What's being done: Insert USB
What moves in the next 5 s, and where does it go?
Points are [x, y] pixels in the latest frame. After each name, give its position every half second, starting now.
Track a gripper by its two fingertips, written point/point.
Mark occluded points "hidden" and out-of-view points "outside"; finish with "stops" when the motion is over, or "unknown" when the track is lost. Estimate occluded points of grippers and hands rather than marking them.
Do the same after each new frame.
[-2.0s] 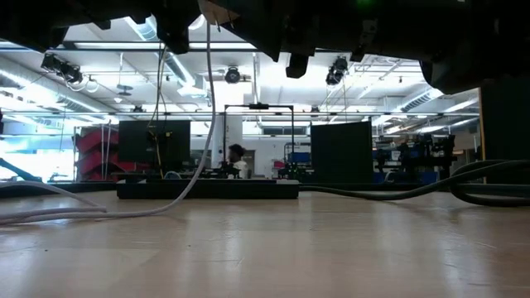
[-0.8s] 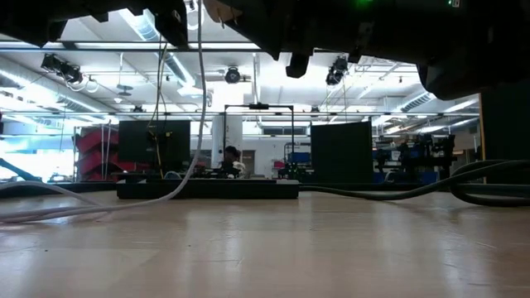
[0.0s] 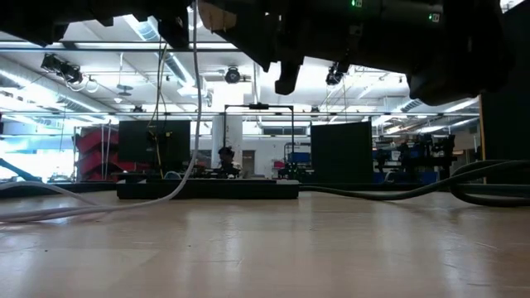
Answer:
white USB charger: [217, 12] [214, 45] [211, 75] [211, 64] [218, 33] [223, 11] [211, 14] [193, 23] [189, 19] [189, 17] [185, 21]
white USB cable: [181, 185] [184, 195] [181, 200] [184, 199] [185, 192] [183, 190] [188, 198] [185, 199] [187, 198] [191, 198] [194, 198]
robot's left gripper: outside [223, 23]/[223, 23] [217, 53]/[217, 53] [218, 49]/[217, 47] [217, 25]/[204, 1] [195, 62]/[180, 46] [199, 96]/[194, 86] [203, 89]/[197, 81] [199, 54]/[178, 39] [190, 19]/outside [200, 9]/outside
robot's right gripper: outside/[206, 11] [196, 37]/[204, 50] [193, 72]/[203, 81] [191, 65]/[201, 75] [199, 23]/[207, 37] [203, 1]/[211, 16] [194, 0]/[201, 15] [173, 15]/[175, 30] outside/[169, 18] outside/[171, 13] [169, 2]/[164, 22]

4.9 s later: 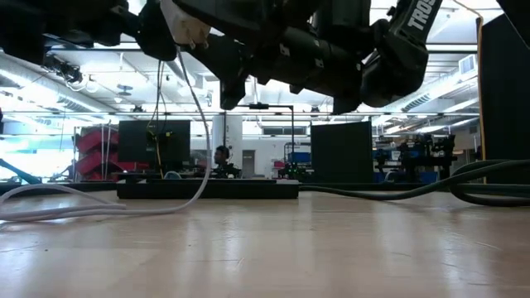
white USB charger: [185, 22] [179, 21] [180, 33] [164, 57] [167, 89] [186, 114] [196, 138] [196, 145] [181, 150] [168, 145] [168, 126]
white USB cable: [194, 199] [196, 195] [196, 196] [187, 199] [164, 199] [153, 199] [167, 198] [169, 199] [159, 199] [155, 196] [154, 194]
black power strip: [208, 189] [208, 189] [208, 189] [208, 189] [208, 189] [208, 189] [208, 189] [207, 189] [189, 190] stops
robot's left gripper: [196, 8]/outside [203, 7]/outside [196, 12]/[174, 2] [175, 41]/[154, 35] [181, 87]/[171, 88] [193, 107]/[195, 108] [201, 131]/[207, 131] [200, 140]/[207, 138] [184, 145]/[193, 142] [163, 149]/[173, 147] [170, 121]/[181, 119]
robot's right gripper: [172, 3]/[167, 23] [166, 1]/[160, 23] [167, 6]/[161, 27] [179, 40]/[165, 96] [189, 120]/[189, 151] [199, 147]/[206, 157] [267, 171]/[275, 163] [292, 193]/[298, 186] [284, 198]/[293, 193] stops

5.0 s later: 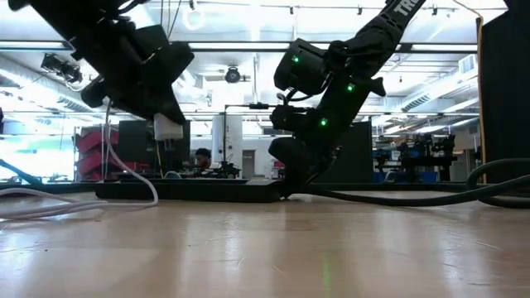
white USB charger: [168, 125] [167, 141] [167, 147] [167, 155] [168, 156] [172, 159] [168, 162] [164, 165] [166, 166] [153, 166] [116, 160]
white USB cable: [154, 194] [155, 195] [156, 195] [156, 198] [156, 198] [158, 199] [157, 200] [156, 201] [157, 203] [131, 202] [92, 182]
black power strip: [188, 190] [187, 190] [186, 190] [185, 190] [185, 190] [185, 190] [184, 191] [182, 191] [188, 191] [178, 193] [149, 192]
robot's left gripper: [170, 122]/[181, 119] [167, 140]/[180, 139] [168, 141]/[180, 140] [167, 151]/[180, 151] [163, 162]/[176, 163] [167, 166]/[179, 167] [157, 167]/[169, 167] [158, 178]/[170, 178] [166, 179]/[178, 180] [151, 177]/[177, 184] [136, 166]/[156, 172]

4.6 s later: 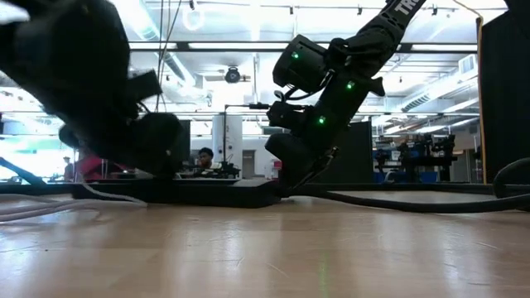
white USB charger: [149, 166] [108, 159] [68, 152] [54, 152] [59, 156] [88, 160] [133, 162] stops
white USB cable: [125, 201] [83, 178] [42, 154] [28, 135] [32, 118] [28, 110] [18, 108] [17, 108] [17, 108] [22, 120] [52, 142]
black power strip: [176, 193] [142, 192] [109, 192] [96, 192] [99, 195] [111, 195] [130, 194] stops
robot's left gripper: [146, 169]/[171, 177] [133, 171]/[147, 178] [123, 93]/[122, 84] [109, 81]/[108, 77] [115, 41]/[111, 32] [119, 11]/[113, 1] outside outside outside [82, 61]/[76, 56] [77, 166]/[77, 165]
robot's right gripper: [278, 196]/[286, 193] [278, 194]/[285, 191] [261, 179]/[268, 174] [243, 137]/[251, 135] [188, 127]/[191, 129] [223, 183]/[223, 183] [239, 168]/[239, 168] [202, 129]/[203, 129] [195, 116]/[195, 117] [188, 104]/[193, 110] [185, 99]/[194, 107]

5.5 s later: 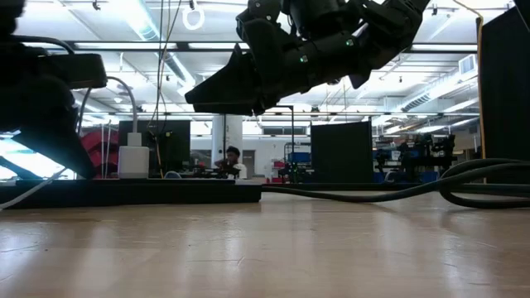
white USB charger: [133, 162] [145, 162] [182, 163] [188, 163] [187, 163] [181, 161] [180, 161] [178, 161] [181, 161] [181, 72] [200, 94]
white USB cable: [73, 156] [89, 151] [117, 172] [123, 174] [123, 174] [123, 173] [123, 173] [121, 173] [123, 173] [129, 154] [143, 142]
black power strip: [131, 194] [142, 194] [184, 193] [190, 193] [190, 193] [187, 193] stops
robot's left gripper: [95, 172]/[96, 176] [105, 183]/[103, 186] [144, 178]/[142, 178] [149, 187]/[147, 191] [149, 187]/[147, 191] [147, 189]/[146, 192] [146, 189]/[145, 193] [146, 189]/[145, 193] [145, 190]/[144, 193] [145, 190]/[144, 193] [151, 179]/[147, 183]
robot's right gripper: [186, 99]/[193, 108] [189, 105]/[194, 112] [194, 135]/[198, 138] [175, 177]/[181, 176] [176, 170]/[178, 170] [168, 157]/[171, 160] [168, 156]/[172, 159] [168, 158]/[172, 159] [168, 162]/[173, 162] [169, 41]/[174, 47] [194, 110]/[199, 112]

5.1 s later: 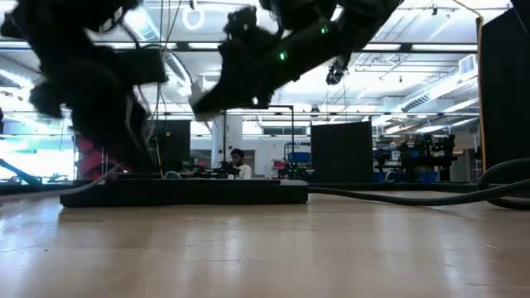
white USB charger: [205, 105] [209, 116] [202, 105] [187, 83] [184, 78] [180, 74] [180, 72] [181, 72] [182, 71] [188, 76] [206, 112]
white USB cable: [147, 141] [152, 161] [137, 161] [125, 151] [124, 148] [123, 145] [123, 145] [124, 147] [125, 147] [128, 144] [137, 144]
robot's left gripper: [155, 169]/[148, 171] [169, 66]/[142, 43] outside [132, 40]/[117, 27] [150, 50]/[136, 38] [179, 50]/[171, 41] [182, 49]/[178, 44] [181, 51]/[180, 50] [182, 41]/[182, 41] [182, 28]/[182, 28] [184, 3]/[184, 3]
robot's right gripper: [195, 110]/[201, 112] [200, 119]/[206, 120] [196, 118]/[201, 119] [165, 62]/[170, 66] [165, 60]/[170, 65] [168, 74]/[172, 78] [168, 75]/[173, 80] [168, 75]/[173, 80] [175, 84]/[180, 88] [179, 91]/[184, 95] [213, 154]/[218, 153]

